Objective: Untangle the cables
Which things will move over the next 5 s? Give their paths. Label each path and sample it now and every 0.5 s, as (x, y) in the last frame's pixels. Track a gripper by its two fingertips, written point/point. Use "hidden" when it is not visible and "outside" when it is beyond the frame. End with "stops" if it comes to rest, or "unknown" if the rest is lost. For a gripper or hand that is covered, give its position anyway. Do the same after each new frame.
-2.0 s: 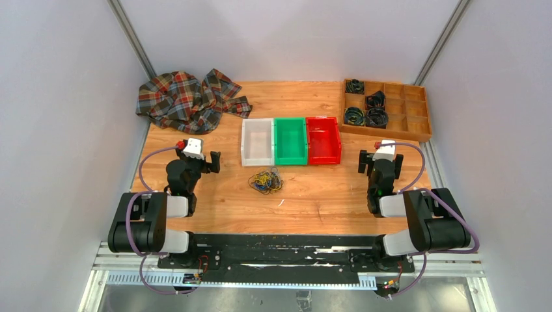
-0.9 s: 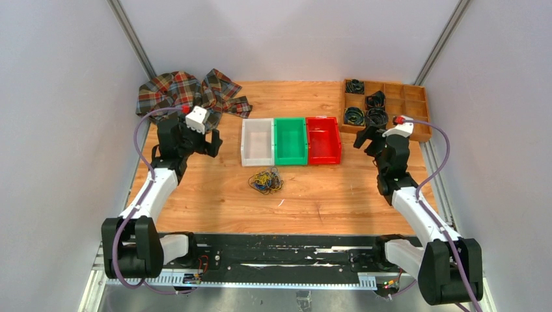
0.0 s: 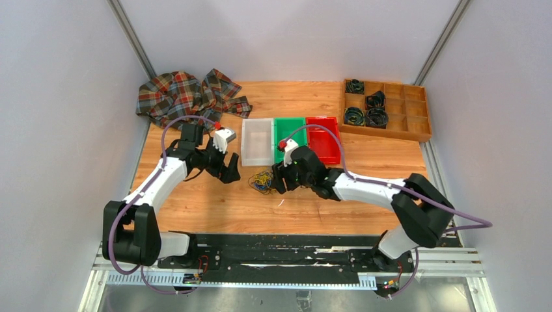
tangled bundle of yellow, blue and brown cables: (266, 181) (265, 182) (275, 190) (274, 191) (273, 191) (273, 191) (271, 190) (258, 184) (273, 191) (270, 172) (267, 172)
robot's left gripper: (225, 166)/(240, 177) (227, 169)/(241, 181) (247, 173)/(258, 188) (259, 179)/(267, 190) (266, 180)/(270, 186) (265, 184)/(265, 185) (263, 180)/(263, 180) (264, 167)/(264, 167) (265, 162)/(265, 162) (263, 150)/(263, 150) (259, 158)/(259, 158)
robot's right gripper: (272, 184)/(283, 177) (272, 180)/(273, 180) (286, 191)/(286, 191) (284, 191)/(285, 191) (282, 192)/(282, 192) (284, 193)/(284, 193) (283, 191)/(295, 184) (269, 173)/(282, 164) (261, 175)/(270, 168) (277, 188)/(281, 186) (277, 175)/(291, 167)

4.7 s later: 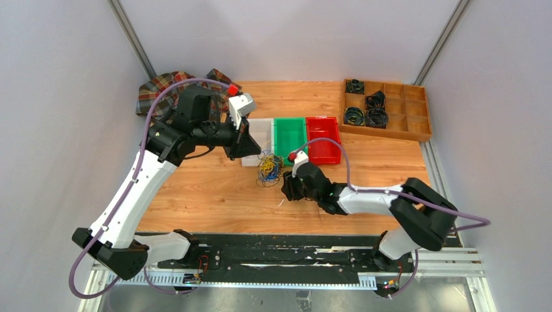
tangled bundle of yellow, blue and brown cables: (269, 168) (267, 174) (259, 179) (249, 185) (260, 195) (270, 199) (273, 198) (273, 197) (268, 195) (265, 197) (257, 192)
robot's left gripper: (261, 151)/(261, 151) (259, 161)/(259, 161) (257, 165)/(257, 165) (259, 165)/(259, 165) (259, 159)/(259, 159) (237, 123)/(237, 123) (213, 113)/(213, 113) (237, 171)/(248, 187) (255, 179)/(260, 194) (257, 191)/(257, 191) (254, 185)/(254, 185)
robot's right gripper: (282, 189)/(289, 185) (270, 182)/(283, 172) (258, 185)/(265, 178) (255, 182)/(260, 178) (266, 185)/(267, 184) (281, 194)/(281, 194) (289, 196)/(290, 195) (285, 188)/(285, 188) (266, 182)/(267, 182) (263, 186)/(263, 186) (275, 184)/(281, 181)

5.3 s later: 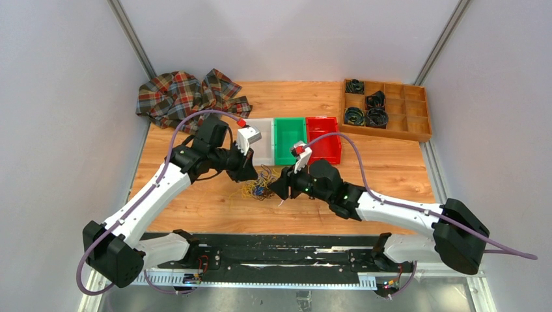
tangled bundle of yellow, blue and brown cables: (260, 185) (256, 196) (261, 197) (261, 195) (268, 203) (264, 203) (257, 202) (258, 201) (260, 197) (256, 190) (256, 191)
robot's left gripper: (258, 177)/(258, 177) (262, 178)/(262, 178) (261, 168)/(261, 168) (240, 144)/(240, 144) (242, 161)/(242, 161) (230, 153)/(230, 153) (226, 167)/(237, 185) (237, 184)/(244, 202) (242, 191)/(242, 191) (246, 180)/(246, 180) (242, 183)/(242, 183)
robot's right gripper: (269, 185)/(277, 180) (256, 180)/(264, 174) (263, 184)/(271, 180) (260, 171)/(268, 167) (266, 176)/(276, 170) (279, 199)/(289, 193) (267, 199)/(272, 196) (272, 191)/(273, 191) (279, 188)/(283, 186) (259, 195)/(267, 190) (261, 192)/(262, 192)

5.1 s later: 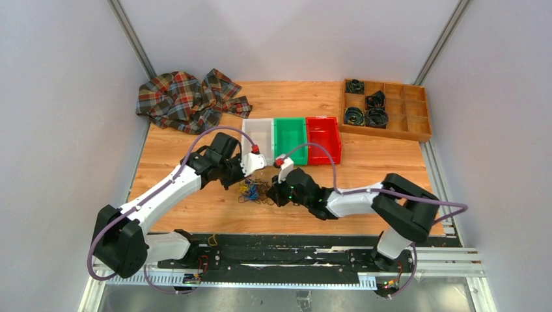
tangled bundle of yellow, blue and brown cables: (256, 191) (269, 179) (265, 176) (272, 179) (290, 180) (305, 181) (287, 184) (272, 185) (263, 180) (264, 173) (261, 174)
robot's left gripper: (238, 180)/(238, 180) (229, 164)/(229, 164) (219, 171)/(219, 171) (206, 182)/(206, 182) (208, 163)/(209, 186) (233, 132)/(243, 158) (258, 131)/(267, 154) (266, 138)/(266, 139) (263, 117)/(263, 117) (263, 119)/(263, 119) (262, 124)/(262, 124)
robot's right gripper: (267, 193)/(267, 193) (300, 178)/(300, 178) (337, 154)/(337, 154) (371, 128)/(371, 128) (359, 106)/(359, 106) (308, 114)/(309, 113) (261, 123)/(261, 123) (252, 116)/(252, 116) (274, 139)/(287, 132) (268, 163)/(281, 158) (265, 166)/(272, 163)

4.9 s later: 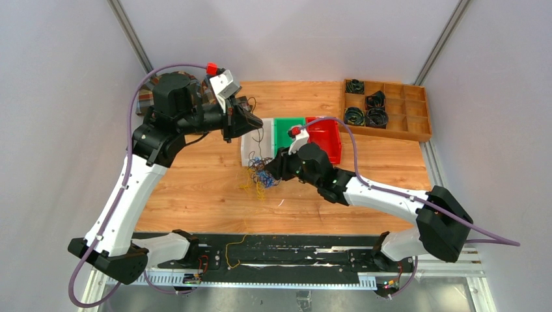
tangled bundle of yellow, blue and brown cables: (261, 174) (261, 175) (265, 181) (262, 183) (255, 180) (256, 181) (248, 181) (254, 183) (252, 185) (248, 187) (248, 180)
robot's left gripper: (262, 124)/(262, 124) (262, 128)/(262, 128) (262, 129)/(262, 129) (260, 127)/(260, 127) (250, 122)/(250, 122) (252, 125)/(252, 125) (253, 126)/(253, 126) (253, 126)/(253, 126) stops
robot's right gripper: (266, 166)/(273, 163) (262, 164)/(273, 161) (265, 166)/(270, 165) (270, 167)/(270, 167) (283, 175)/(288, 174) (264, 175)/(274, 169) (259, 173)/(259, 173) (264, 177)/(270, 173) (258, 181)/(264, 176) (250, 181)/(254, 177) (257, 176)/(257, 176)

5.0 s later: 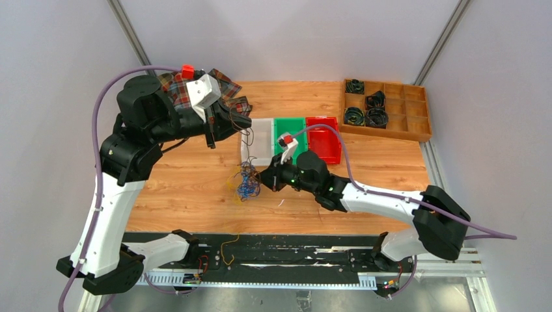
tangled bundle of yellow, blue and brown cables: (248, 181) (266, 166) (262, 158) (212, 141) (192, 141) (263, 162) (250, 168) (253, 172) (256, 176) (262, 183) (268, 185)
robot's left gripper: (252, 122)/(252, 122) (242, 99)/(242, 99) (231, 68)/(231, 68) (173, 10)/(173, 10) (178, 21)/(178, 21) (230, 72)/(230, 72) (238, 81)/(238, 81) (238, 81)/(238, 81) (230, 71)/(230, 71) (196, 37)/(196, 37) outside
robot's right gripper: (255, 177)/(256, 176) (292, 180)/(293, 179) (309, 175)/(309, 175) (323, 190)/(324, 190) (323, 191)/(325, 191) (285, 169)/(299, 159) (255, 166)/(267, 153) (246, 159)/(252, 153) (259, 169)/(259, 169) (283, 193)/(284, 193) (294, 194)/(295, 194)

